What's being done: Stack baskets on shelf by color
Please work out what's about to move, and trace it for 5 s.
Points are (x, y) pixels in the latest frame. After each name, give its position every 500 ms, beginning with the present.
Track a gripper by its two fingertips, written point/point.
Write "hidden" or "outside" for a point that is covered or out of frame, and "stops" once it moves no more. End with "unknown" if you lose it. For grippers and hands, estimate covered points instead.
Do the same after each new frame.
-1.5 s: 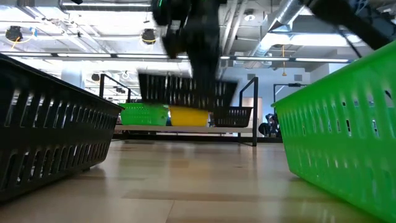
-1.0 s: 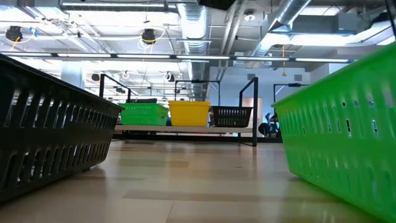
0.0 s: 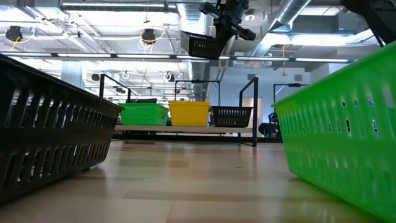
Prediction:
black slotted basket: (203, 46) (214, 43) (226, 41) (234, 44) (227, 68) (222, 88) (224, 93) (226, 98) (228, 103) (229, 106) (231, 111)
robot's right gripper: (214, 51)/(214, 51) (264, 15)/(264, 15) (263, 13)/(263, 13) (237, 49)/(238, 50) (233, 75)/(233, 75) (235, 94)/(235, 94) (245, 98)/(245, 98) (244, 99)/(244, 99) (242, 101)/(242, 101) (239, 100)/(247, 101) (236, 95)/(244, 96)

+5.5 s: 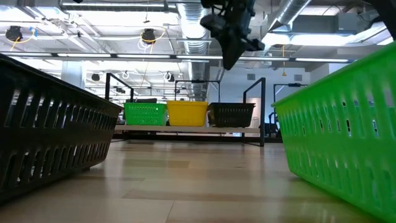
black slotted basket: (48, 127) (48, 127) (48, 127) (48, 127) (48, 127) (39, 125) stops
robot's left gripper: (81, 3)/outside (80, 3)/outside (81, 3)/outside (88, 21)/(88, 15) (99, 88)/(92, 84) (90, 107)/(82, 101) (93, 65)/(86, 47) (54, 63)/(31, 33) (34, 88)/(6, 69) (15, 112)/outside (33, 141)/outside
robot's right gripper: (225, 70)/(228, 71) (237, 117)/(237, 117) (233, 102)/(233, 102) (240, 26)/(240, 26) outside outside stops

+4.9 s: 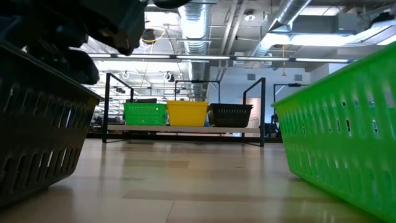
black slotted basket: (37, 125) (38, 124) (129, 134) (201, 132) (215, 136) (215, 136) (215, 136) (215, 136) (215, 136) (212, 136) (208, 136)
robot's left gripper: (25, 138)/outside (27, 169)/outside (136, 153)/(136, 153) (194, 129)/(194, 129) (195, 120)/(198, 120) (171, 48)/(172, 47) (96, 21)/(98, 19) (54, 54)/(53, 50) (61, 52)/(59, 48) (64, 50)/(62, 46) (64, 50)/(62, 46)
robot's right gripper: outside outside outside outside outside outside outside (256, 49)/(260, 50) (244, 73)/(259, 74) (237, 115)/(260, 112) (218, 154)/(241, 150)

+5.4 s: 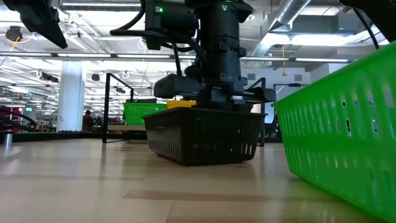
black slotted basket: (204, 136) (210, 55) (204, 17) (200, 28) (208, 48) (216, 58) (206, 61) (207, 73) (212, 73) (216, 70) (196, 78)
robot's left gripper: (66, 48)/(63, 44) (66, 48)/(64, 44) (69, 47)/(67, 42) (71, 45)/(69, 41) (75, 44)/(73, 40) (75, 44)/(74, 39) stops
robot's right gripper: (227, 157)/(231, 157) (226, 62)/(226, 62) (227, 32)/(227, 32) (185, 27)/(185, 27) (213, 51)/(213, 51) (223, 75)/(223, 75) (208, 78)/(208, 78) (206, 85)/(206, 85) (209, 87)/(209, 87) (227, 80)/(227, 80) (203, 92)/(203, 92)

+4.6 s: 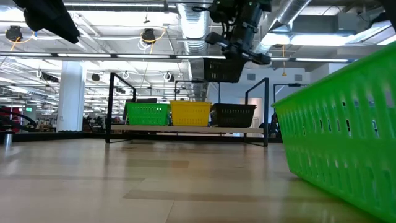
black slotted basket: (233, 115) (233, 115) (234, 115) (236, 115) (238, 115) (241, 115) (242, 115) (243, 115) (243, 115) (240, 115) (237, 115)
black slotted basket: (217, 70) (198, 80) (209, 88) (211, 90) (214, 90) (217, 91) (219, 89) (221, 87) (229, 85) (235, 90) (235, 93)
black slotted basket: (233, 116) (233, 116) (234, 116) (236, 116) (238, 116) (241, 116) (242, 116) (243, 116) (243, 116) (240, 117) (237, 117)
robot's right gripper: (227, 81)/(227, 81) (206, 96)/(206, 96) (216, 100)/(216, 100) (217, 105)/(217, 105) (217, 105)/(217, 105) (227, 105)/(227, 105) (220, 98)/(220, 98) (209, 94)/(209, 94) (246, 85)/(246, 85) (256, 97)/(256, 97) (250, 97)/(250, 97)

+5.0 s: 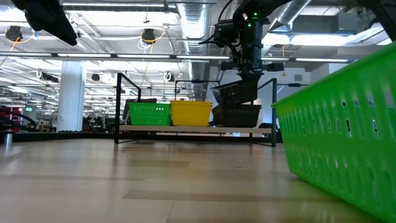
black slotted basket: (235, 93) (232, 92) (232, 92) (231, 92) (230, 92) (230, 92) (230, 100) (231, 105) (232, 108) (233, 111) (233, 111)
robot's right gripper: (250, 97)/(250, 97) (244, 97)/(244, 97) (244, 97)/(244, 97) (243, 97)/(244, 97) (244, 97)/(244, 97) (243, 97)/(244, 97) (244, 99)/(244, 99) (242, 109)/(243, 109) (238, 102)/(245, 102) (232, 80)/(241, 80) (226, 72)/(228, 72)

